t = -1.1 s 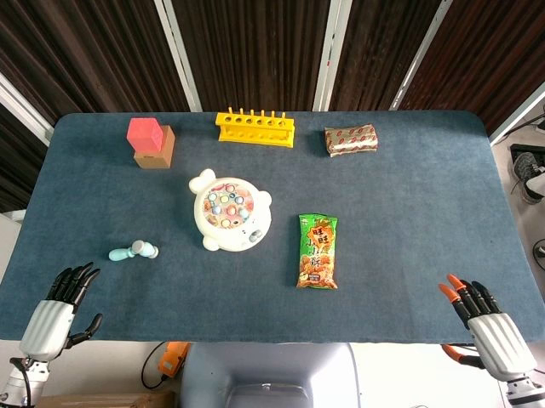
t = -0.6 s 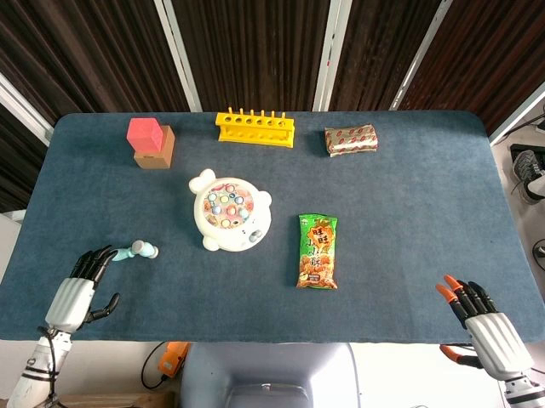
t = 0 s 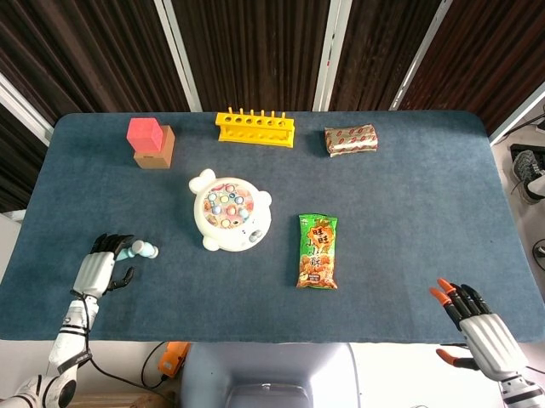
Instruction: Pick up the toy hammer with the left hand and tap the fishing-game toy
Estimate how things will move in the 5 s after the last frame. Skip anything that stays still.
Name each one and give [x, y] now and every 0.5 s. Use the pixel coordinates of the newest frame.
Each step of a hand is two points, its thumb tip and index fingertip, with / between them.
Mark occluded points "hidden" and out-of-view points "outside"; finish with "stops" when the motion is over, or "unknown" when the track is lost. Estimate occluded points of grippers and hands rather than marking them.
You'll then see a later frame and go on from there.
light blue toy hammer: [135, 251] [135, 251] [135, 251] [135, 251] [136, 251] [136, 251] [137, 247] [154, 237] [176, 216] [190, 205] [196, 210]
left robot hand: [133, 268]/[133, 236] [135, 260]/[139, 238] [135, 258]/[135, 241] [135, 257]/[132, 243] [135, 259]/[131, 243] [137, 258]/[130, 243] [138, 256]/[129, 241] [156, 246]/[146, 230] [176, 227]/[170, 210] [190, 215]/[185, 199] [197, 219]/[191, 203]

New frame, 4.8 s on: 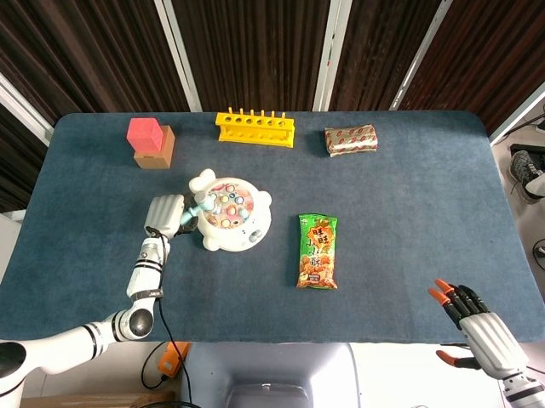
light blue toy hammer: [196, 209] [197, 211] [210, 207] [215, 213] [213, 215] [177, 241] [173, 245] stops
left robot hand: [196, 218]/[191, 202] [198, 220]/[192, 204] [211, 216]/[207, 198] [215, 224]/[211, 207] [214, 224]/[209, 207] [177, 251]/[173, 232] [173, 254]/[170, 236] [172, 254]/[172, 236] [169, 253]/[174, 230] [166, 254]/[171, 221] [157, 258]/[163, 218]

